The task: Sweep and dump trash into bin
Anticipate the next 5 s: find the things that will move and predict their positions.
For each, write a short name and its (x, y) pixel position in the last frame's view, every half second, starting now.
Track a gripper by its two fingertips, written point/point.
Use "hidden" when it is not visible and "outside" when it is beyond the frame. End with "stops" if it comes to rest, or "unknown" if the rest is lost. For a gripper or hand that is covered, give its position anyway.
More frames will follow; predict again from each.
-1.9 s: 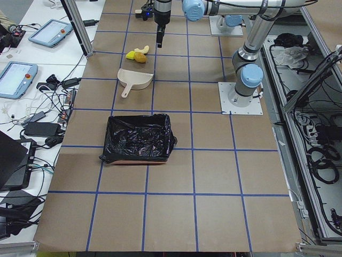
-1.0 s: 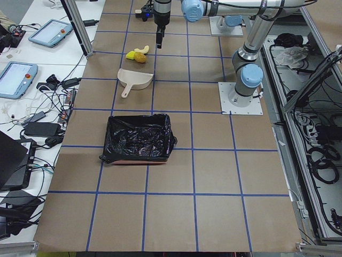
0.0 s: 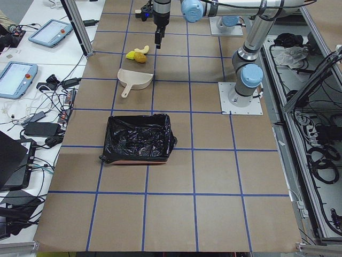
robot's left gripper: (158, 49)/(162, 38) (157, 50)/(162, 40) (143, 66)/(153, 57) (128, 79)/(143, 76) (124, 87)/(138, 87) (121, 91)/(135, 91) (121, 93)/(134, 93) (124, 94)/(131, 94) (125, 94)/(130, 94) (123, 91)/(129, 92) (125, 90)/(130, 91)
robot's right gripper: outside outside outside (165, 2)/outside (164, 9)/(162, 4) (165, 12)/(163, 7) stops

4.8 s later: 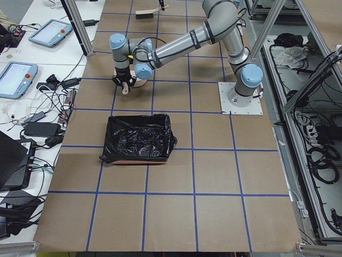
hand brush with black bristles: (149, 12) (148, 12) (148, 15) (149, 23) (149, 32) (151, 37) (152, 42) (149, 44) (146, 46) (145, 51) (144, 56)
yellow sponge: (130, 55) (130, 55) (130, 55) (130, 55) (130, 55) (130, 55) (130, 55) (130, 55) (130, 55) (127, 58) (123, 61)
robot's right gripper: (163, 11)/(163, 10) (163, 11)/(163, 9) (161, 16)/(161, 14) (161, 27)/(161, 25) (164, 36)/(165, 34) (167, 41)/(168, 39) (167, 43)/(168, 41) (165, 45)/(166, 43) (161, 49)/(162, 48) (160, 55)/(160, 53) (159, 60)/(160, 58)

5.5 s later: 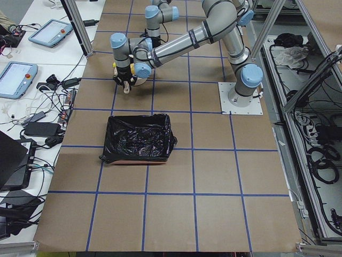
hand brush with black bristles: (144, 62) (145, 63) (145, 62) (143, 57) (140, 50) (137, 48) (132, 46) (128, 47) (124, 49) (121, 52) (124, 57)
robot's right gripper: (156, 65)/(157, 64) (157, 67)/(159, 66) (158, 68)/(160, 67) (156, 63)/(158, 62) (153, 52)/(155, 51) (150, 48)/(151, 46) (147, 50)/(147, 48) (143, 51)/(143, 49) (139, 52)/(139, 50) (137, 54)/(138, 52) (139, 58)/(140, 55)

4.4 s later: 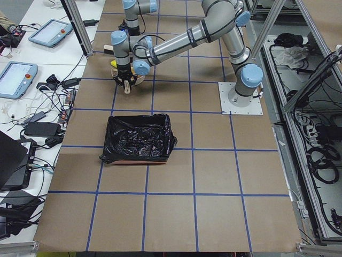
beige dustpan: (128, 77) (128, 77) (128, 77) (128, 77) (128, 77) (128, 76) (126, 75) (124, 75) (123, 74) (122, 74) (124, 84)
hand brush with black bristles: (121, 51) (124, 56) (127, 61) (130, 64) (131, 59) (132, 51) (134, 35) (136, 18) (138, 6) (142, 8) (144, 9)
yellow sponge: (115, 64) (117, 66) (118, 68) (119, 70) hidden hidden hidden hidden (117, 69) (115, 70) (116, 79)
orange-brown potato: (134, 70) (134, 70) (134, 71) (134, 71) (134, 71) (134, 71) (133, 70) (133, 69) (133, 69) (134, 69) (137, 78)
robot's left gripper: (126, 90)/(131, 90) (126, 90)/(131, 90) (126, 90)/(131, 90) (126, 90)/(131, 90) (126, 90)/(131, 90) (126, 90)/(131, 90) (125, 89)/(130, 89) (125, 90)/(130, 89) (125, 90)/(131, 89) (125, 92)/(131, 91) (132, 104)/(138, 102)
robot's right gripper: (137, 54)/(138, 52) (139, 57)/(139, 55) (143, 62)/(143, 60) (149, 67)/(149, 65) (152, 66)/(153, 64) (148, 57)/(149, 55) (146, 39)/(147, 37) (149, 17)/(149, 15) (153, 7)/(154, 5) (157, 8)/(157, 6) (158, 8)/(158, 7)

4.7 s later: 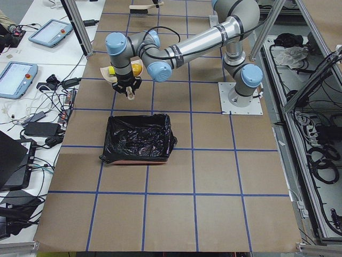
beige dustpan: (122, 74) (126, 91) (130, 109) (134, 126) (141, 131) (148, 137) (151, 139) (150, 138) (148, 135) (147, 125) (147, 114)
yellow sponge: (114, 70) (117, 86) (120, 101) (124, 117) (130, 123) (137, 128) (141, 131) hidden hidden hidden hidden
orange-brown potato: (135, 69) (139, 85) (144, 101) (149, 117) (153, 123) (157, 129) (156, 131) (151, 129) (146, 128) stops
pale curved bread piece: (131, 64) hidden hidden hidden hidden hidden hidden hidden (137, 125) stops
robot's left gripper: (127, 95)/(133, 93) (134, 111)/(140, 109) (135, 130)/(142, 128) (137, 149)/(145, 148) (142, 162)/(149, 162) (139, 159)/(146, 159) (131, 156)/(139, 156) (129, 151)/(136, 151) (128, 146)/(135, 146) (126, 142)/(134, 142) (125, 132)/(133, 133)
robot's right gripper: (158, 8)/(158, 7) (158, 9)/(158, 7) (159, 11)/(159, 9) (159, 11)/(160, 9) (160, 11)/(160, 10) (160, 12)/(160, 10) (160, 12)/(160, 9) (157, 10)/(158, 6) outside outside outside

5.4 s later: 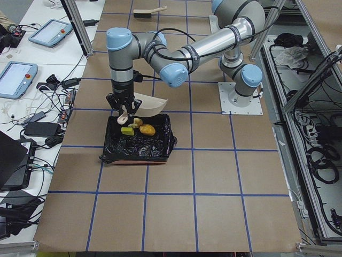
beige dustpan: (146, 106) (137, 90) (131, 79) stops
robot's left gripper: (123, 119)/(130, 121) (117, 100)/(123, 101) (118, 94)/(123, 94) (121, 92)/(127, 93) (124, 93)/(129, 93) (122, 92)/(131, 92) (117, 80)/(132, 79) (126, 54)/(141, 50) (146, 42)/(155, 33) (159, 39)/(160, 29) (160, 41)/(159, 29)

